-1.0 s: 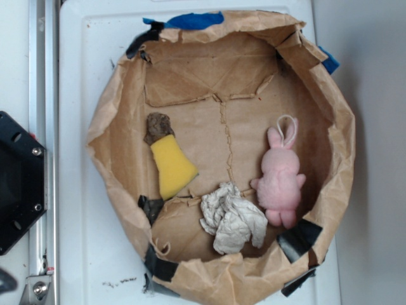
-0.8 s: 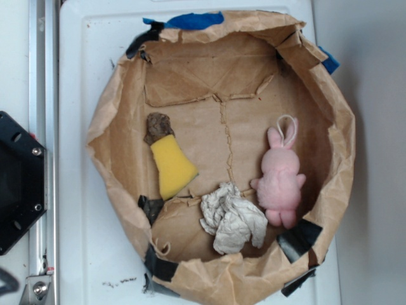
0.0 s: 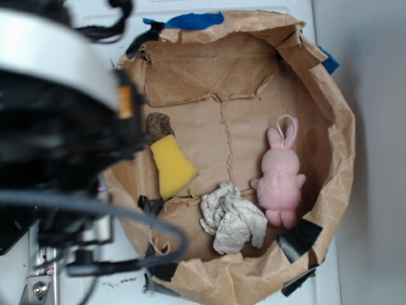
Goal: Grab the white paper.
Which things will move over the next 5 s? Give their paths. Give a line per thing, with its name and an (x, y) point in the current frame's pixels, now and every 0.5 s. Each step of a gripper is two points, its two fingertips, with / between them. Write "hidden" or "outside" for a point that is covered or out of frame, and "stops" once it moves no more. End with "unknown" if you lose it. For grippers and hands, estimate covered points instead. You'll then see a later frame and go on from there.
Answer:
crumpled white paper: (232, 218) (232, 218) (232, 218) (232, 218) (232, 218) (232, 218) (232, 218) (232, 218) (232, 218) (228, 222) (223, 222)
pink plush bunny: (280, 178) (280, 178) (280, 178) (280, 178) (280, 178) (280, 178) (280, 178) (280, 178) (280, 178) (292, 180) (292, 180)
black robot gripper: (67, 164)/(122, 172) (178, 165)/(231, 183) (233, 164)/(285, 187) (256, 134)/(306, 159) (264, 115)/(312, 141) (234, 146)/(281, 173) (209, 180)/(255, 208) (191, 198)/(236, 228) (213, 194)/(259, 222) (214, 206)/(249, 230) (215, 211)/(237, 226)

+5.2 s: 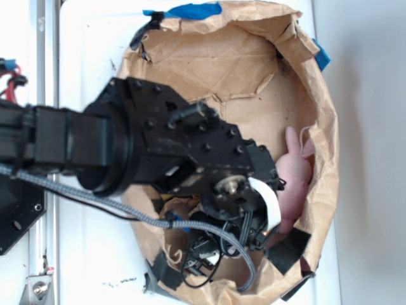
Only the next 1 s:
crumpled white paper: (221, 222) (189, 190) (174, 149)
black robot gripper: (215, 213)/(232, 224) (191, 182)/(209, 193) (181, 141)/(203, 148)

